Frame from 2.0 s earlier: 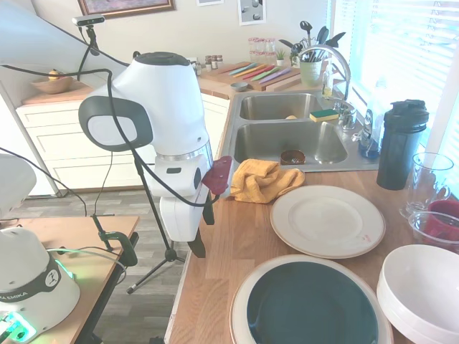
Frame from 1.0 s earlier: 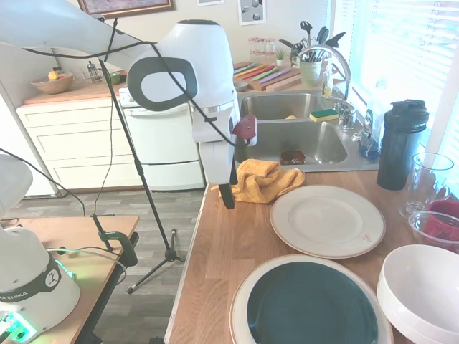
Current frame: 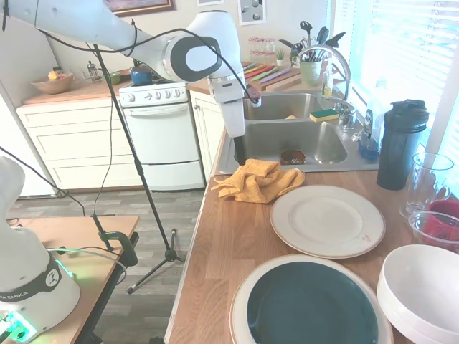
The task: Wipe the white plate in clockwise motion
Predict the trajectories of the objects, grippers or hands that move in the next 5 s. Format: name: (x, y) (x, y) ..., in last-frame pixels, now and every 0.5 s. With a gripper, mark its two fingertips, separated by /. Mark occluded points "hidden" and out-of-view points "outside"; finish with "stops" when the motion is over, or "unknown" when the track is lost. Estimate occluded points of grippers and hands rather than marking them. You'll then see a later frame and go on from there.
yellow towel: (259, 181) (259, 181) (259, 181) (259, 182) (258, 182) (258, 182) (258, 183) (256, 183) (259, 179) (279, 161) (309, 148)
robot gripper: (242, 165)/(240, 157) (247, 164)/(241, 160) (251, 163)/(243, 163) (256, 167)/(245, 166) (262, 173)/(247, 169) (267, 179)/(249, 172) (266, 181)/(251, 174) (263, 182)/(256, 177) (267, 178)/(263, 173) (289, 157)/(285, 153) (319, 142)/(314, 138)

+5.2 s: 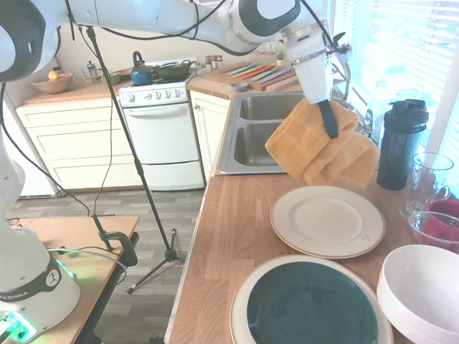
yellow towel: (323, 144) (343, 171) (343, 200) (334, 201) (324, 203) (311, 205) (299, 207) (295, 203) (306, 191) (334, 201) (333, 212)
robot gripper: (334, 138)/(328, 134) (357, 167)/(352, 163) (355, 197)/(351, 192) (344, 199)/(340, 194) (333, 202)/(329, 197) (320, 205)/(316, 200) (307, 208)/(304, 203) (303, 205)/(300, 199) (312, 191)/(308, 186) (341, 203)/(336, 198) (340, 215)/(336, 210)

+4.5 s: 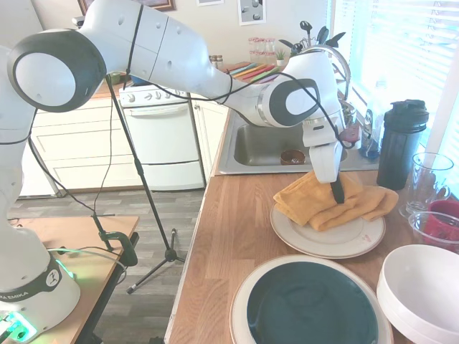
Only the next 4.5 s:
yellow towel: (334, 201) (333, 212) (319, 216) (297, 205) (299, 191) (309, 175) (319, 159) (319, 162) (314, 163) (311, 162)
white plate with gold rim: (328, 221) (328, 222) (329, 223) (325, 220) (320, 216) stops
robot gripper: (341, 203)/(336, 198) (340, 215)/(336, 210) (326, 219)/(323, 213) (304, 207)/(301, 202) (307, 192)/(304, 187) (317, 174)/(313, 169) (326, 156)/(323, 151) (327, 164)/(323, 160) (321, 165)/(317, 161) (315, 162)/(312, 158)

